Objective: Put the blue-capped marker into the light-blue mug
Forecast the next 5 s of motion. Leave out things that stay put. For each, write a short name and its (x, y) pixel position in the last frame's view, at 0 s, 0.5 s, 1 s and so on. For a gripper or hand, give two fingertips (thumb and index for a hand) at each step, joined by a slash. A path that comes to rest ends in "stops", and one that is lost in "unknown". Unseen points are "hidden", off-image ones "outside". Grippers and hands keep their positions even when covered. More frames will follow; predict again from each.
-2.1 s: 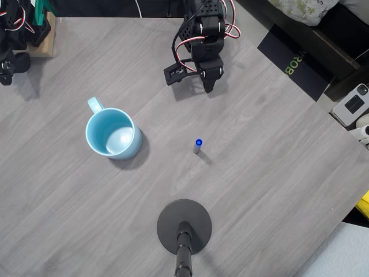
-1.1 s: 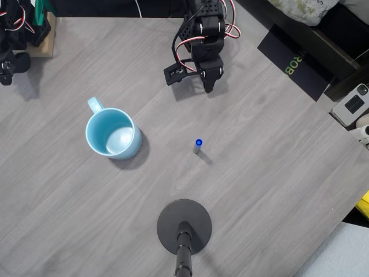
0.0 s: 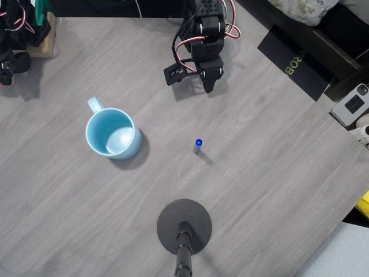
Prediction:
gripper: (207, 93)/(207, 93) (208, 93)/(208, 93) (210, 92)/(210, 92) (177, 105)/(177, 105) (170, 105)/(181, 108) (169, 125)/(189, 129) (186, 137)/(205, 140) (185, 145)/(204, 147) (188, 148)/(206, 150) (194, 154)/(198, 154) (192, 154)/(195, 155)

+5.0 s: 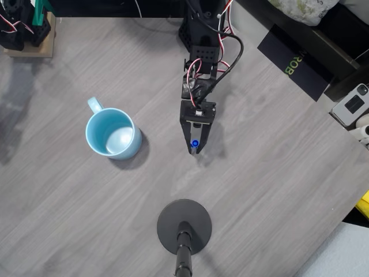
blue-capped marker: (195, 147) (175, 135) (155, 123) (128, 118) (104, 119) (109, 120) (113, 121) (118, 123) (121, 134) (116, 142) (114, 141)
gripper: (192, 154)/(195, 155) (171, 144)/(174, 145) (144, 126)/(147, 127) (115, 118)/(118, 120) (91, 120)/(94, 122) (100, 125)/(102, 126) (103, 124)/(105, 126) (105, 124)/(111, 128) (112, 123)/(127, 133) (138, 113)/(154, 121) (169, 95)/(188, 100)

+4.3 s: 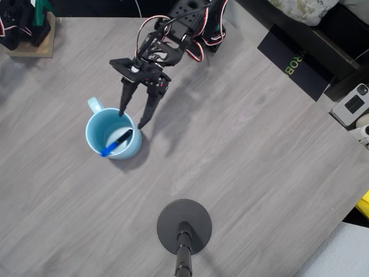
human hand: outside outside outside outside outside (19, 89)/(9, 90) (22, 91)/(22, 70) (22, 86)/(20, 64) (21, 80)/(19, 58) (21, 77)/(18, 55) outside
gripper: (120, 119)/(136, 129) (162, 101)/(180, 107) (173, 96)/(191, 101) (204, 112)/(219, 111) (217, 117)/(217, 117) (222, 115)/(222, 115) (220, 107)/(220, 107) (210, 100)/(210, 100) (207, 96)/(207, 96) stops

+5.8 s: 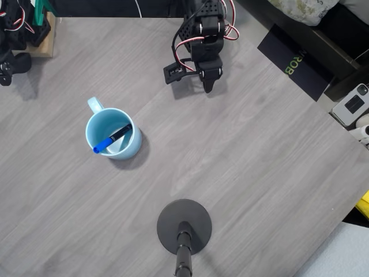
human hand: outside (351, 33)/(348, 44) (355, 61)/(347, 71) (358, 88)/(348, 92) (358, 97)/(349, 95) outside outside outside outside outside outside

